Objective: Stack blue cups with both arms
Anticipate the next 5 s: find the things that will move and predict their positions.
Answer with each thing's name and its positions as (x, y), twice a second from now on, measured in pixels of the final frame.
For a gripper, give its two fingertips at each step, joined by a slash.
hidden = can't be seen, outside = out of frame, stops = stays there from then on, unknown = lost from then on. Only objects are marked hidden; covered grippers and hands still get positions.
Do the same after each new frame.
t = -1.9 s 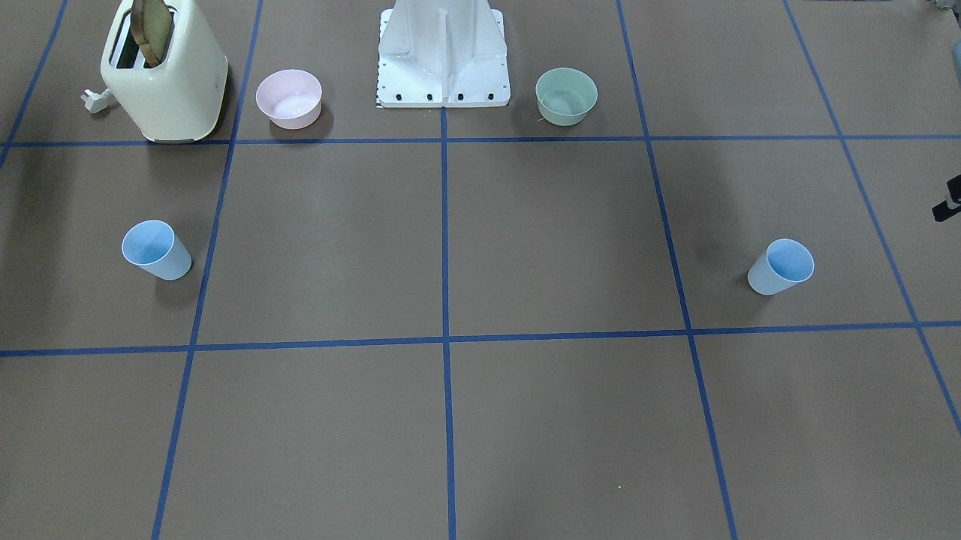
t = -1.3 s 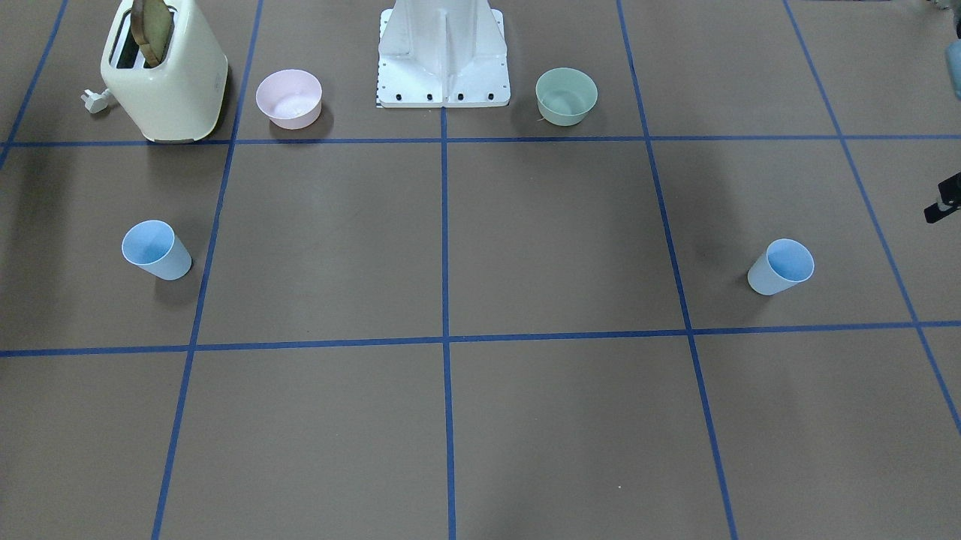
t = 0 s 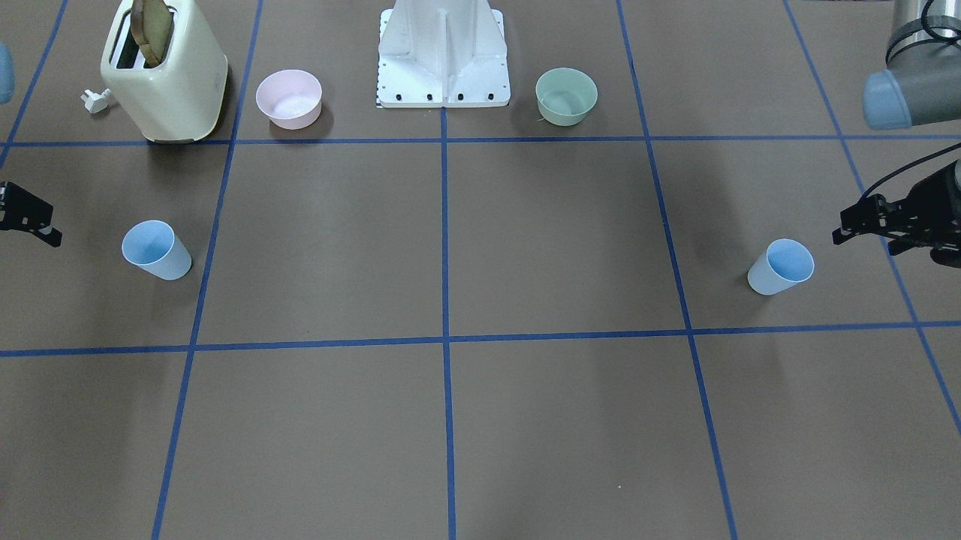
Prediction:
light blue cup: (781, 267) (781, 267) (781, 267) (778, 265) (773, 262) (747, 267) (721, 272) (639, 260) (565, 243) (520, 231) (490, 227)
robot's left gripper: (887, 250)/(835, 239) (852, 263)/(805, 254) (840, 268)/(797, 259) (816, 267)/(783, 260) (795, 264)/(794, 264) (775, 270)/(773, 270) (742, 270)/(741, 270) (662, 257)/(661, 257) (581, 238)/(580, 238) (541, 226)/(540, 226) (518, 221)/(517, 221)
robot's right gripper: (57, 242)/outside (65, 226)/(4, 241) (94, 225)/(35, 240) (115, 225)/(58, 239) (121, 225)/(64, 239) (128, 227)/(71, 241) (134, 235)/(77, 248) (143, 241)/(89, 254) (143, 250)/(106, 259) (148, 253)/(122, 259) (141, 255)/(139, 255)

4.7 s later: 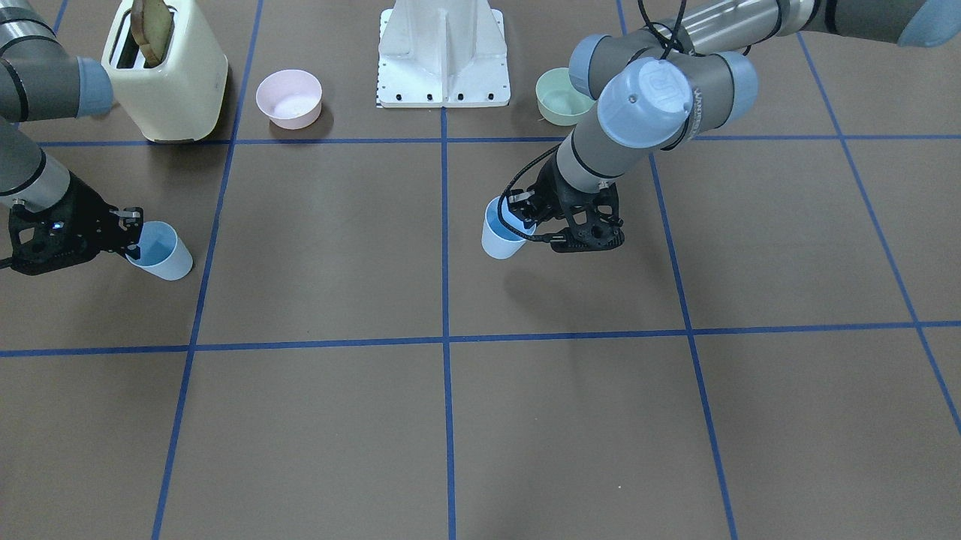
light blue cup: (506, 226) (478, 227) (456, 229) (449, 234) stops
light blue cup: (159, 251) (167, 250) (179, 248) (203, 246) (240, 239) (314, 219) (380, 205) (434, 197) (442, 203) (447, 212) (447, 216)
robot's left gripper: (529, 223)/(528, 223) (503, 221)/(502, 221) (476, 224)/(475, 224) (468, 230)/(467, 230) (473, 226)/(454, 225) (551, 232)/(498, 228) (642, 251)/(587, 243) (709, 264)/(653, 253) (719, 266)/(663, 254) stops
robot's right gripper: (139, 256)/(134, 257) (144, 254)/(143, 254) (153, 258)/(151, 259) (176, 253)/(174, 254) (208, 249)/(206, 250) (292, 226)/(290, 227) (358, 208)/(356, 208) (413, 204)/(411, 204) (422, 209)/(421, 209) (427, 220)/(425, 221) (427, 222)/(425, 222)

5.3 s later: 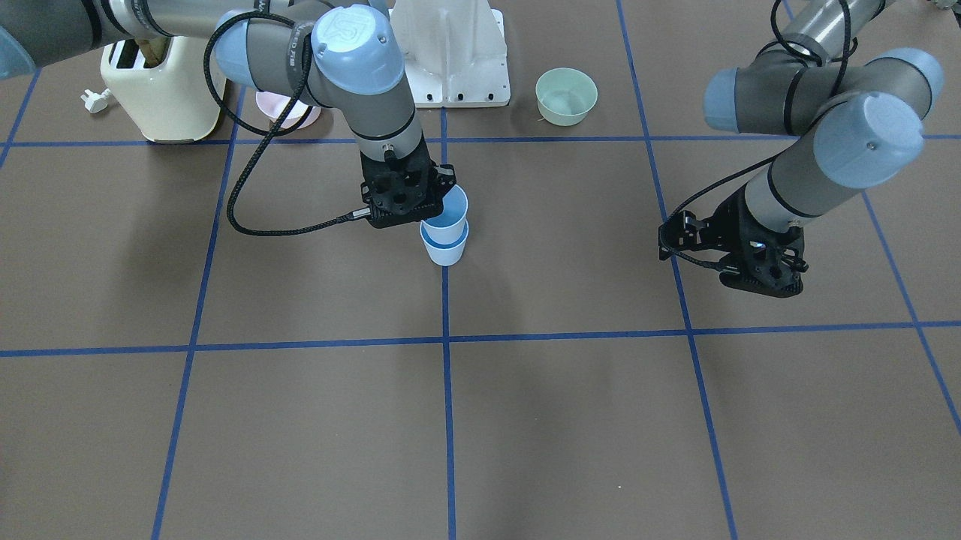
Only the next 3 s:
robot's left gripper: (718, 266)/(663, 254) (718, 267)/(663, 254) (727, 268)/(671, 256) (785, 278)/(726, 262) (897, 279)/(833, 261) outside/(918, 256) outside
robot's right gripper: (422, 220)/(420, 220) (427, 218)/(411, 221) (422, 211)/(363, 223) (350, 248)/(285, 256) (236, 283)/(166, 284) (129, 316)/(49, 319) outside

